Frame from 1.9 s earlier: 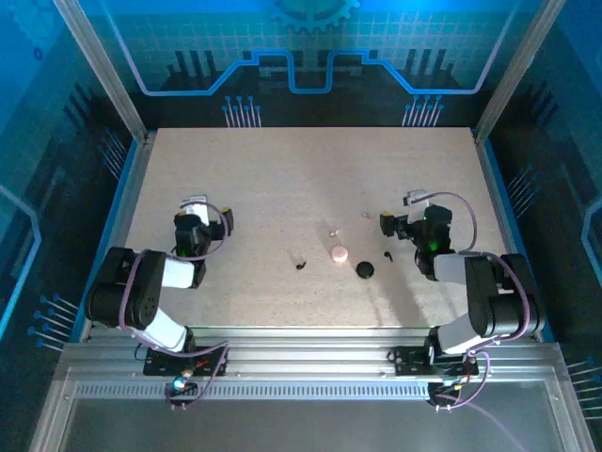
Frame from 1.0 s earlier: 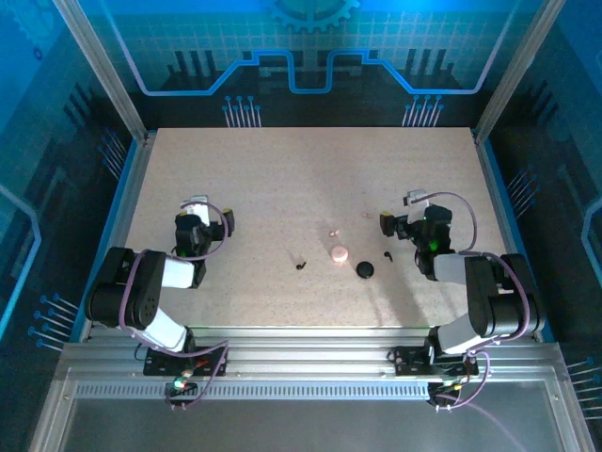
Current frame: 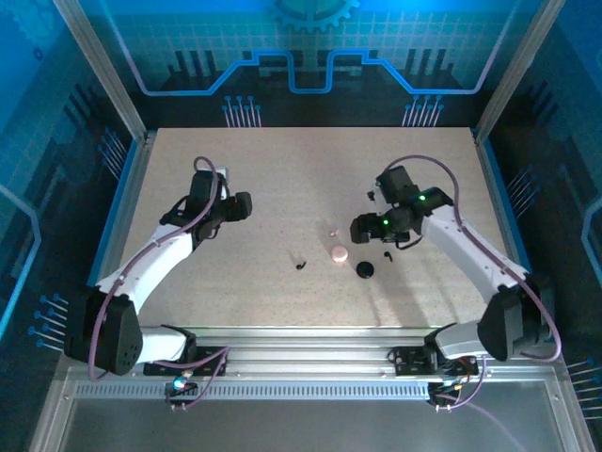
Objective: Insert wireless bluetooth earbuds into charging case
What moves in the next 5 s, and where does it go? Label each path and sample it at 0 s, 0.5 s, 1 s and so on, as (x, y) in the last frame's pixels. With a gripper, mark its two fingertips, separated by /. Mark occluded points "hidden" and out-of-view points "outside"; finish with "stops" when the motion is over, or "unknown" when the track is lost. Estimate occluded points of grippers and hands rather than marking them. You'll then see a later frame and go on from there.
pink earbud charging case: (339, 253) (339, 253) (339, 253) (340, 254) (340, 251) hidden hidden hidden hidden hidden (313, 224)
robot's left gripper: (217, 203)/(244, 202) (224, 218)/(250, 215) (225, 220)/(252, 216) (226, 222)/(252, 218) (251, 216)/(271, 223) (278, 216)/(291, 234) (293, 218)/(305, 239) (296, 212)/(309, 231) (300, 210)/(309, 222) (304, 215)/(308, 221) (307, 222)/(310, 227)
robot's right gripper: (358, 236)/(384, 236) (334, 250)/(357, 248) (329, 255)/(352, 252) (334, 256)/(349, 254) (330, 241)/(345, 243) (321, 212)/(331, 216) (310, 211)/(319, 214) (306, 214)/(315, 217) (303, 215)/(312, 218) (303, 214)/(313, 218) (317, 219)/(337, 210)

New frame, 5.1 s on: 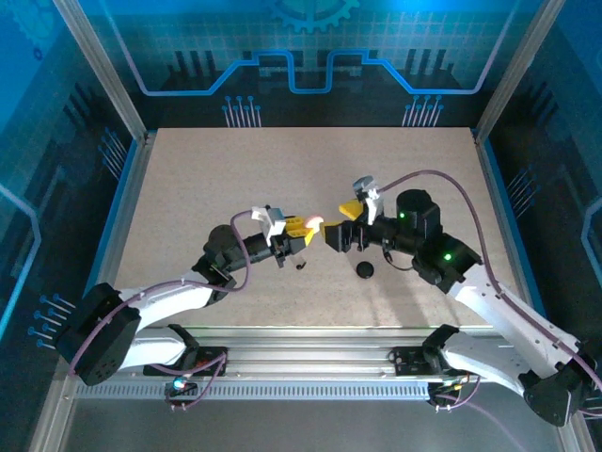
pink earbud charging case: (313, 224) (321, 232) (322, 237) (322, 240) (324, 242) (323, 252) (315, 251) stops
robot's left gripper: (310, 224)/(312, 229) (318, 231)/(319, 237) (320, 236)/(320, 242) (321, 238)/(321, 243) (319, 231)/(321, 256) (311, 243)/(312, 268) (312, 249)/(313, 266) (314, 249)/(315, 262) stops
robot's right gripper: (323, 223)/(342, 209) (341, 252)/(347, 229) (335, 254)/(336, 233) (332, 249)/(331, 235) (333, 245)/(333, 240) (332, 253)/(331, 249) (325, 252)/(324, 247) (322, 253)/(322, 248) (322, 258)/(322, 242) (320, 255)/(322, 235) (332, 238)/(336, 220)

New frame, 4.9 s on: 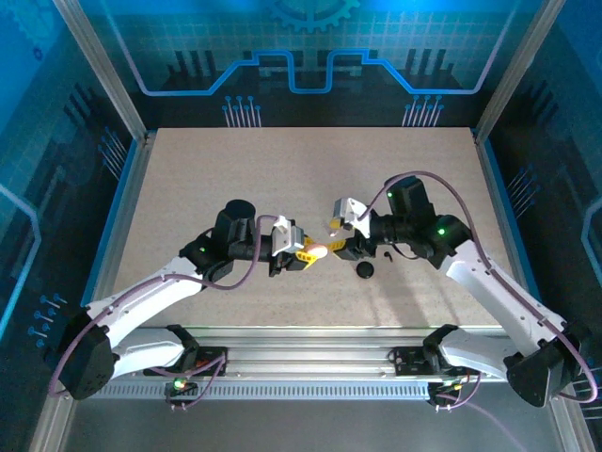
pink earbud charging case: (317, 251) (318, 251) (318, 249) (318, 247) (319, 245) (319, 244) (314, 242) (306, 237) (296, 228) (285, 220) (281, 218)
robot's left gripper: (316, 251)/(317, 258) (318, 250)/(318, 257) (319, 249)/(319, 256) (319, 248)/(319, 255) (319, 247)/(319, 254) (319, 247)/(320, 254) (318, 248)/(319, 255) (299, 231)/(301, 236) (292, 224)/(295, 229) (285, 219)/(288, 224) (281, 219)/(284, 224)
robot's right gripper: (329, 244)/(333, 226) (334, 245)/(338, 225) (325, 255)/(326, 235) (324, 249)/(327, 230) (329, 240)/(332, 220) (330, 234)/(334, 215) (330, 231)/(335, 211) (331, 213)/(340, 198) (341, 235)/(345, 218) (340, 234)/(337, 221) (337, 234)/(332, 223)

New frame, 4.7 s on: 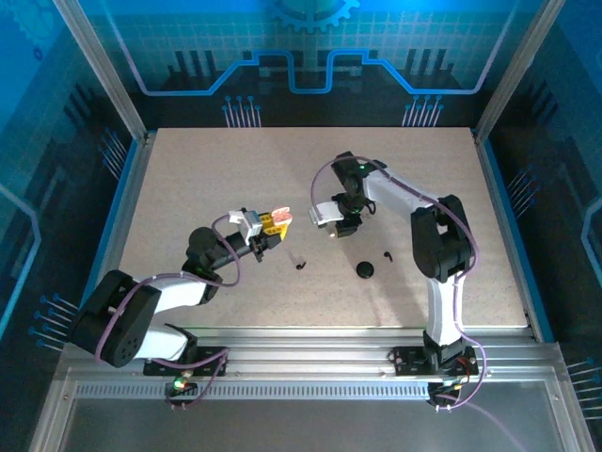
pink earbud charging case: (281, 217) (280, 218) (280, 220) (279, 221) (281, 222) (293, 224) (309, 221) (310, 218) (311, 216) stops
pink earbud: (334, 233) (334, 233) (334, 233) (333, 233) (330, 231) (328, 214) (331, 208) (325, 208) (319, 208) (314, 208) (313, 208)
robot's left gripper: (283, 218)/(286, 224) (281, 222)/(284, 227) (281, 223)/(284, 227) (281, 222)/(284, 227) (281, 223)/(284, 228) (296, 228)/(299, 233) (313, 220)/(316, 225) (317, 215)/(320, 221) stops
robot's right gripper: (338, 234)/(334, 221) (338, 237)/(333, 227) (337, 236)/(333, 230) (336, 235)/(334, 231) (333, 234)/(332, 231) (332, 218)/(333, 214) (335, 207)/(337, 203) (326, 205)/(328, 201) (318, 208)/(320, 204) stops

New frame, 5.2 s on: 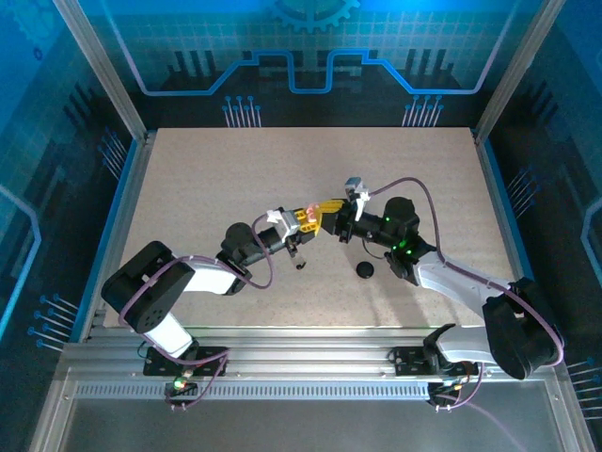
pink earbud charging case: (312, 214) (310, 214) (304, 217) (293, 225) (292, 225) (292, 225) (290, 226) (288, 227) (285, 228) stops
pink earbud: (313, 208) (320, 210) (325, 212) hidden hidden hidden hidden hidden hidden (328, 266) (328, 266)
robot's left gripper: (317, 215)/(320, 220) (317, 212)/(320, 218) (306, 220)/(310, 225) (294, 227)/(298, 232) (293, 227)/(297, 232) (293, 227)/(297, 232) (292, 225)/(296, 230) (289, 228)/(293, 233) (287, 229)/(291, 234) (283, 230)/(287, 235) (283, 232)/(287, 237)
robot's right gripper: (317, 210)/(320, 207) (317, 209)/(320, 206) (328, 219)/(332, 217) (338, 239)/(342, 240) (339, 253)/(343, 255) (342, 257)/(346, 259) (334, 259)/(339, 261) (328, 261)/(337, 265) (327, 249)/(339, 252) (329, 253)/(345, 253) (324, 258)/(337, 256)

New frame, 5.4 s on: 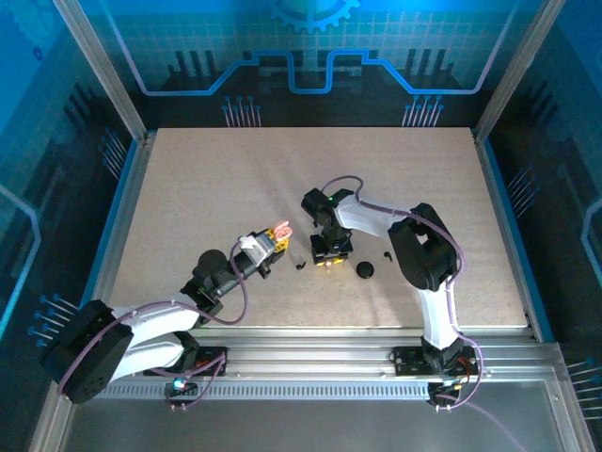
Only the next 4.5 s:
pink earbud charging case: (281, 231) (281, 231) (283, 233) (296, 241) (309, 249) (315, 251) (317, 245) (318, 239) (319, 233) (318, 230)
pink earbud: (328, 266) (328, 266) (335, 268) hidden hidden hidden hidden hidden (323, 225) (319, 226)
robot's left gripper: (283, 233)/(287, 238) (283, 233)/(287, 238) (283, 235)/(287, 240) (294, 243)/(298, 248) (309, 257)/(312, 262) (315, 255)/(318, 260) (321, 249)/(325, 253) (321, 242)/(324, 246) (321, 235)/(325, 239) (321, 230)/(326, 234)
robot's right gripper: (323, 262)/(335, 261) (328, 262)/(336, 261) (334, 263)/(341, 262) (338, 256)/(345, 256) (339, 249)/(346, 250) (340, 239)/(346, 239) (339, 222)/(345, 223) (334, 218)/(339, 218) (328, 219)/(333, 219) (324, 222)/(329, 222)

